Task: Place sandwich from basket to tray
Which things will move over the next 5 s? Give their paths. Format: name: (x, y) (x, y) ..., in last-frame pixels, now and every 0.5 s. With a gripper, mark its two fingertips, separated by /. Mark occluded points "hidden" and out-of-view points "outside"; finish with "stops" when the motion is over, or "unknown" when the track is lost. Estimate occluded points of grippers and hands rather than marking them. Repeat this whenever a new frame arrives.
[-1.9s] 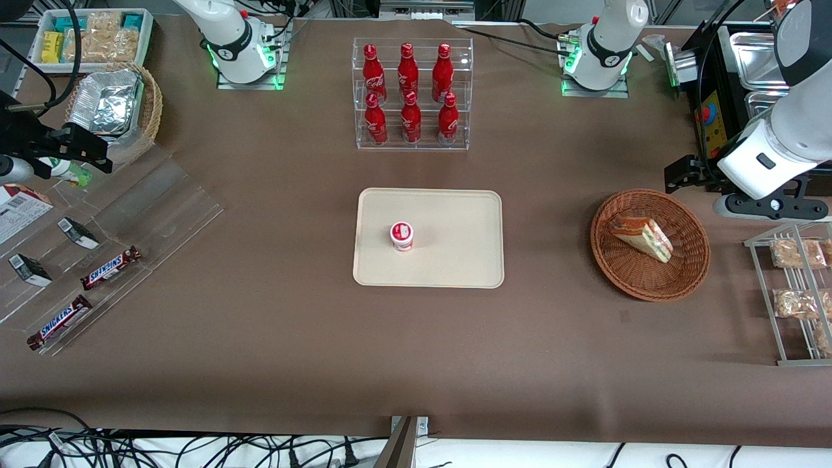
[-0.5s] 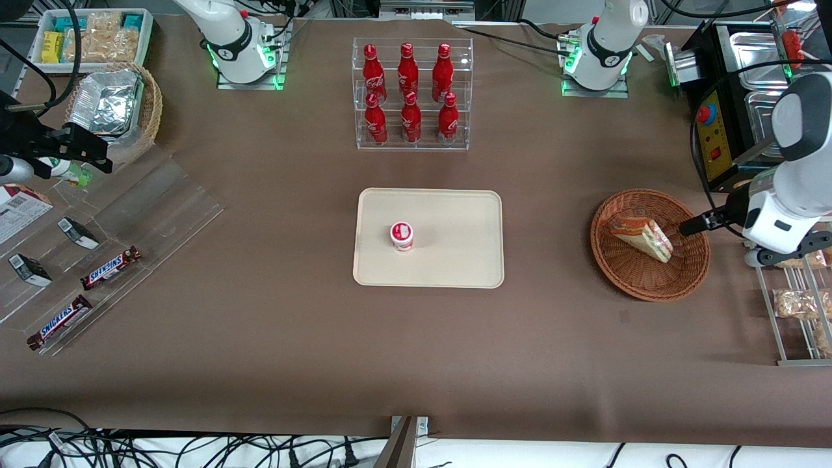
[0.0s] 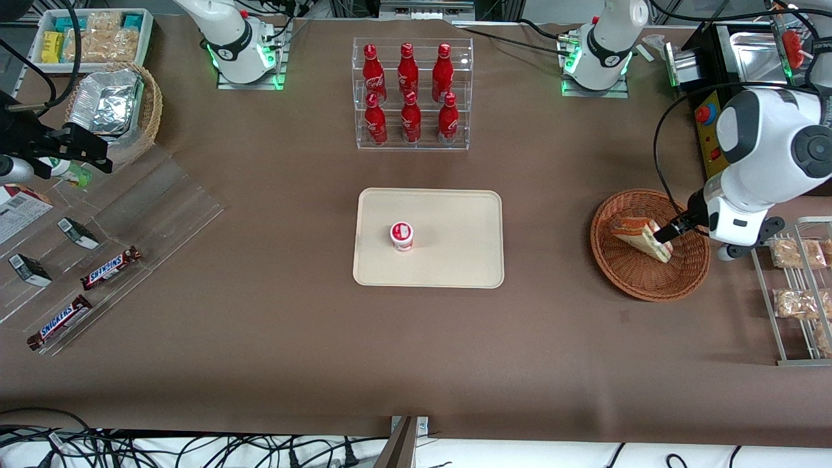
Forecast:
wrapped triangular sandwich: (643, 238) (643, 238) (643, 238) (643, 238) (643, 238) (648, 239) (653, 240) (654, 238) (637, 226) (582, 215) (509, 208)
gripper: (658, 237)/(689, 217) (650, 240)/(675, 216) (645, 247)/(664, 221) (640, 251)/(657, 224) (636, 251)/(652, 224) (638, 246)/(648, 232) (645, 243)/(648, 238) (649, 237)/(654, 232) (643, 223)/(649, 219) (572, 204)/(580, 203) (498, 197)/(506, 197)

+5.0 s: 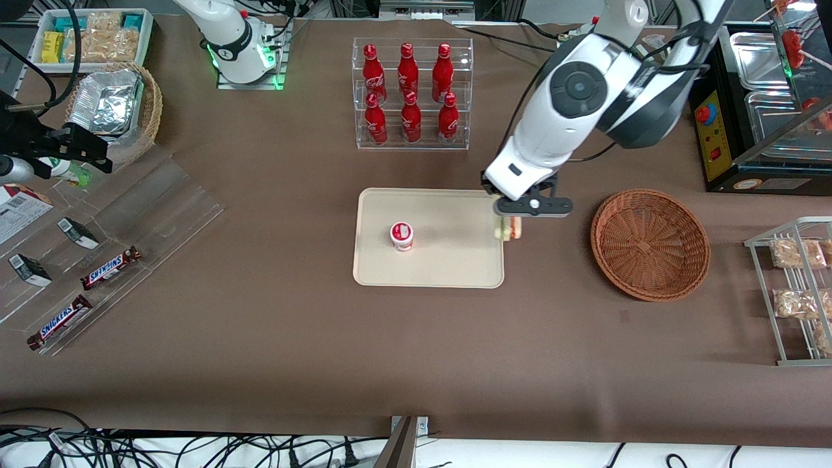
wrapped triangular sandwich: (510, 208) (482, 214) (470, 224) (465, 231) stops
gripper: (499, 197)/(507, 197) (476, 206)/(482, 207) (464, 218)/(470, 218) (460, 224)/(466, 224) (460, 229)/(466, 230) (452, 229)/(474, 230) (447, 237)/(483, 237) (492, 249)/(532, 241) (538, 254)/(579, 240) (583, 249)/(627, 237) (656, 206)/(706, 203)

